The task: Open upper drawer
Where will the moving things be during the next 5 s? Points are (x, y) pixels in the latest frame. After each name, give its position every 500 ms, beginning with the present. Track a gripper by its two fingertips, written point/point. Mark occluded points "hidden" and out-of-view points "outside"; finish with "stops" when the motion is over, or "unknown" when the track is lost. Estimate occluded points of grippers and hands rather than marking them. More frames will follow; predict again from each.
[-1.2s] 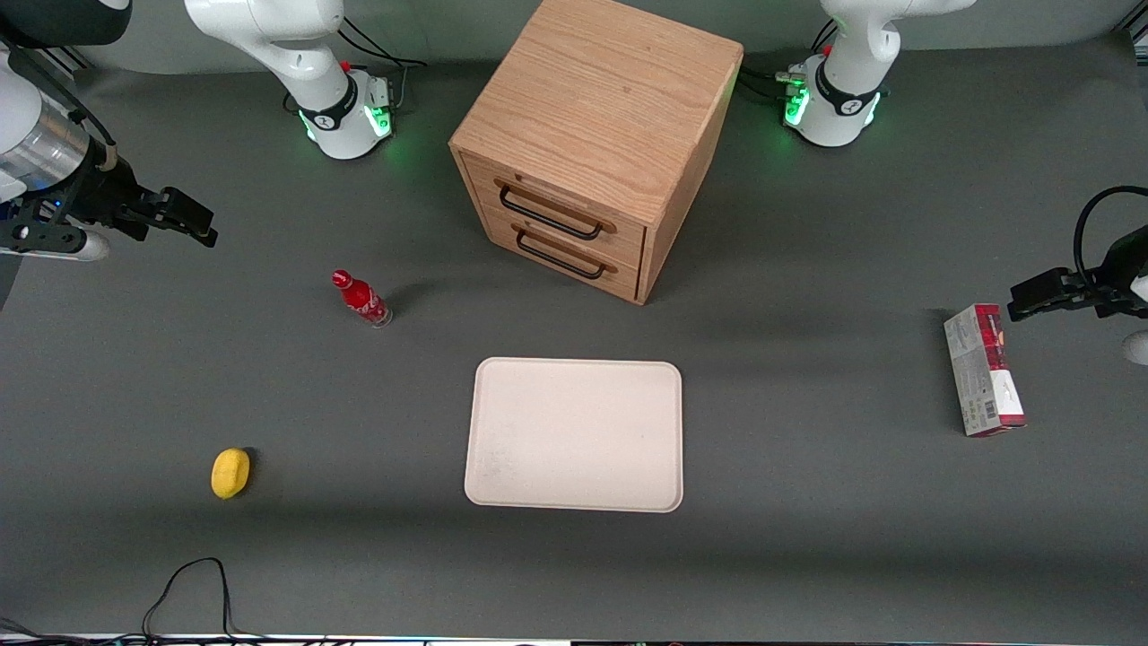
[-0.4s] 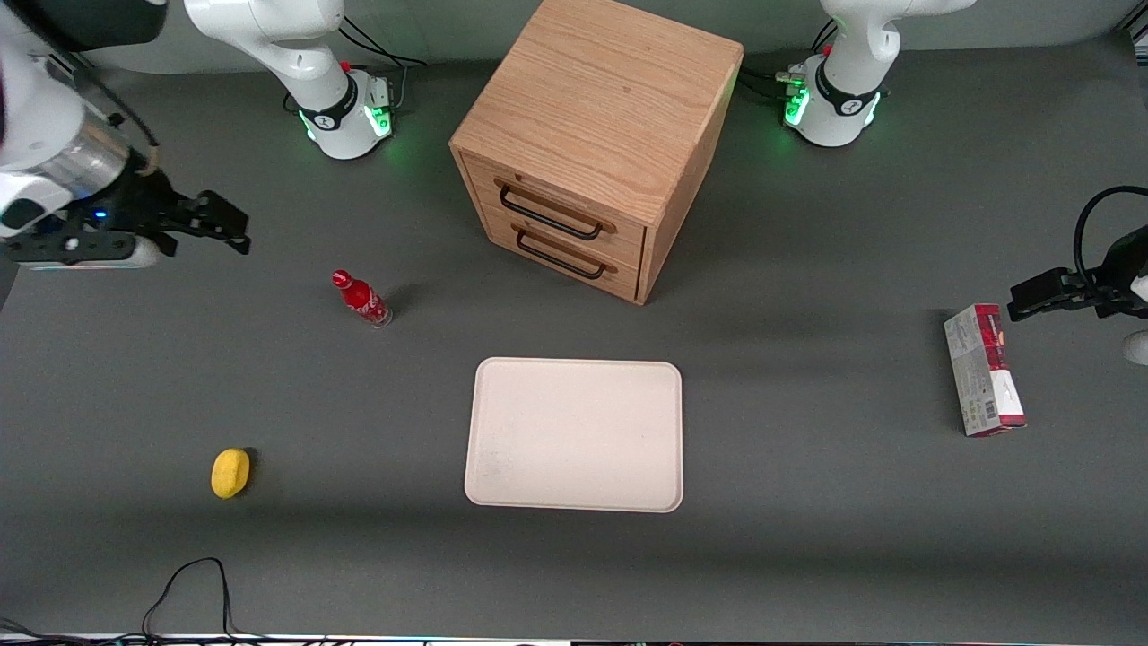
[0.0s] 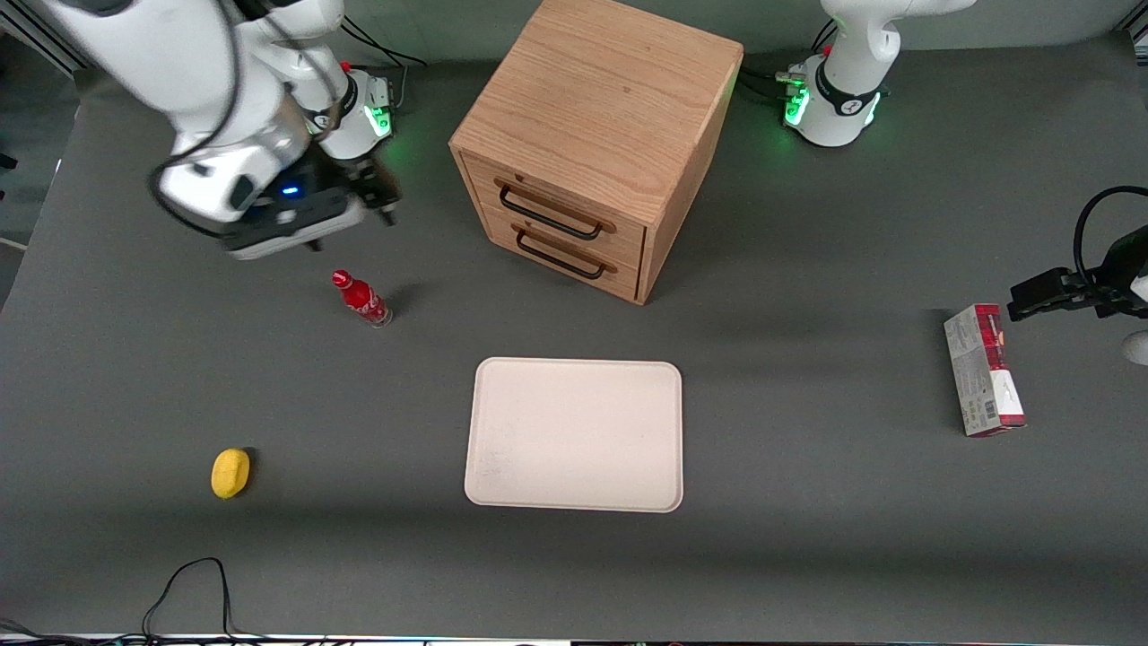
upper wooden drawer with black handle: (587, 147) (587, 147) (587, 147) (586, 149) (566, 185) (547, 222) (526, 259) (513, 283) stops
gripper: (318, 244)/(386, 222) (467, 208)/(513, 157) (506, 240)/(535, 187) (529, 268)/(555, 219) (526, 276)/(552, 227) (496, 339)/(524, 289) (447, 394)/(480, 344) (426, 422)/(463, 374) (361, 445)/(411, 391) (205, 363)/(264, 334) (155, 230)/(221, 226)

